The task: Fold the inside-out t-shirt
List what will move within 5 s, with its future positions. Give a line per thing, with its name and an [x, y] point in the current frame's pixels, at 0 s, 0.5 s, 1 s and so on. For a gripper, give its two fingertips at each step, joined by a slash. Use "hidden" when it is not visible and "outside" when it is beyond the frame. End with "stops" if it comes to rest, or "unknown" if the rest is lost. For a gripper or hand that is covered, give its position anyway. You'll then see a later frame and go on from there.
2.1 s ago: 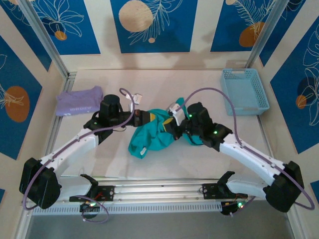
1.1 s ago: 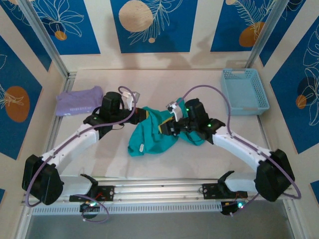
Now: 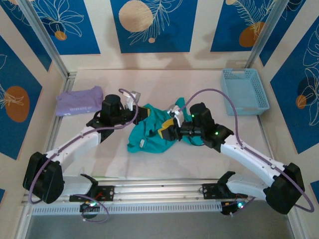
robot's left gripper: [150, 110]/[150, 110] [150, 109]/[150, 109] [129, 115]/[139, 116] [137, 126]/[147, 129] [149, 127]/[149, 127] [152, 117]/[152, 117] [151, 120]/[151, 120] [151, 120]/[151, 120] [149, 120]/[149, 120] [143, 119]/[145, 120] [136, 122]/[145, 127]
robot's right gripper: [158, 132]/[162, 126] [160, 127]/[160, 127] [158, 121]/[158, 121] [157, 123]/[158, 123] [163, 122]/[163, 122] [168, 125]/[171, 123] [165, 129]/[169, 124] [159, 129]/[162, 124] [158, 123]/[159, 123] [162, 123]/[162, 123] [165, 120]/[165, 120]

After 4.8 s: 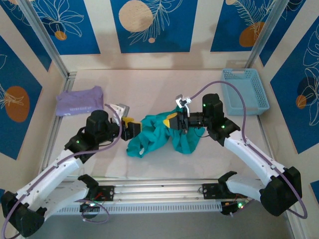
robot's left gripper: [134, 120]/[142, 124] [141, 120]/[151, 126] [157, 124]/[157, 124] [155, 120]/[155, 120] [155, 120]/[155, 120] [155, 121]/[155, 121] [147, 120]/[147, 120] [136, 119]/[145, 125] [155, 127]/[156, 128] [159, 128]/[159, 128] [159, 126]/[159, 126]
robot's right gripper: [163, 121]/[163, 121] [165, 121]/[165, 121] [172, 123]/[172, 123] [176, 126]/[180, 122] [166, 133]/[169, 129] [162, 125]/[165, 122] [169, 119]/[169, 118] [167, 120]/[168, 120] [170, 123]/[171, 123] [178, 121]/[180, 120] [176, 130]/[179, 125]

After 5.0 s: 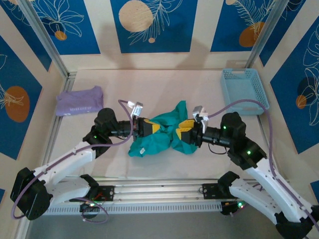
robot's left gripper: [159, 126]/[159, 126] [158, 127]/[159, 127] [158, 127]/[158, 127] [141, 120]/[149, 126] [151, 122]/[157, 127] [154, 123]/[154, 123] [153, 126]/[153, 126] [143, 121]/[145, 123] [137, 125]/[143, 129] [148, 128]/[153, 131] [150, 127]/[151, 128]
robot's right gripper: [177, 130]/[179, 125] [162, 131]/[164, 127] [164, 129]/[164, 129] [160, 118]/[160, 118] [156, 117]/[156, 117] [167, 117]/[170, 115] [161, 124]/[162, 121] [156, 123]/[156, 123] [156, 119]/[156, 119] stops

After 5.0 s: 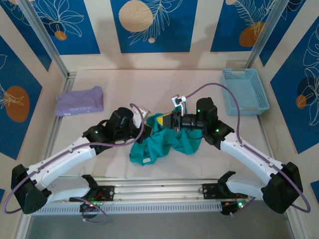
teal t-shirt: [164, 135] [165, 132] [165, 135] [165, 135] [164, 136] [162, 140] [162, 139] [161, 135] [163, 101] [161, 122] [163, 123]
robot's left gripper: [150, 127]/[151, 128] [139, 119]/[139, 119] [143, 129]/[148, 133] [151, 125]/[152, 126] [142, 150]/[142, 150] [126, 148]/[137, 150] [135, 136]/[146, 136] [144, 130]/[144, 130] [129, 115]/[136, 118] [128, 128]/[139, 129] [140, 132]/[145, 132]
robot's right gripper: [158, 119]/[158, 119] [168, 114]/[168, 114] [164, 119]/[164, 118] [163, 122]/[163, 122] [159, 148]/[159, 146] [156, 143]/[161, 138] [170, 126]/[179, 124] [174, 115]/[175, 115] [190, 106]/[197, 104] [167, 131]/[177, 128] [157, 133]/[160, 132]

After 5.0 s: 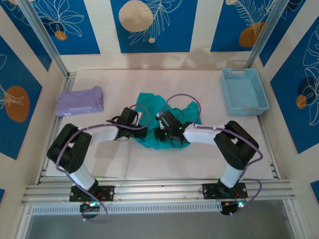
teal t-shirt: [163, 123] [160, 121] [152, 119] [154, 133] [154, 133] [154, 132] [155, 131] [155, 130] [155, 131] stops
robot's left gripper: [139, 132]/[145, 132] [141, 104]/[141, 104] [138, 92]/[138, 92] [155, 115]/[155, 115] [154, 113]/[154, 113] [140, 121]/[150, 124] [149, 132]/[160, 137] [154, 121]/[154, 121] [155, 120]/[155, 120] [156, 122]/[156, 122] [150, 120]/[150, 120]
robot's right gripper: [156, 133]/[160, 132] [169, 107]/[169, 107] [173, 97]/[173, 97] [173, 124]/[180, 121] [160, 133]/[162, 132] [166, 124]/[166, 124] [168, 123]/[168, 123] [175, 120]/[176, 120] [174, 120]/[178, 119] [168, 123]/[175, 117] [163, 121]/[163, 120]

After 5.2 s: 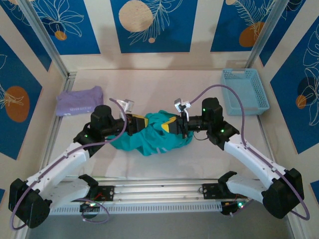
robot's left gripper: [145, 118]/[148, 120] [138, 122]/[143, 126] [154, 129]/[158, 132] [157, 121]/[158, 121] [161, 118]/[161, 118] [161, 118]/[161, 118] [149, 113]/[156, 116] [154, 119]/[157, 121] [157, 129]/[157, 129] [159, 130]/[159, 130] [156, 128]/[156, 128]
robot's right gripper: [162, 125]/[162, 125] [161, 123]/[161, 123] [161, 122]/[161, 122] [162, 122]/[162, 122] [166, 120]/[171, 116] [157, 127]/[161, 123] [167, 118]/[167, 118] [167, 120]/[167, 119] [175, 120]/[175, 119] [174, 128]/[179, 121] [167, 123]/[167, 123]

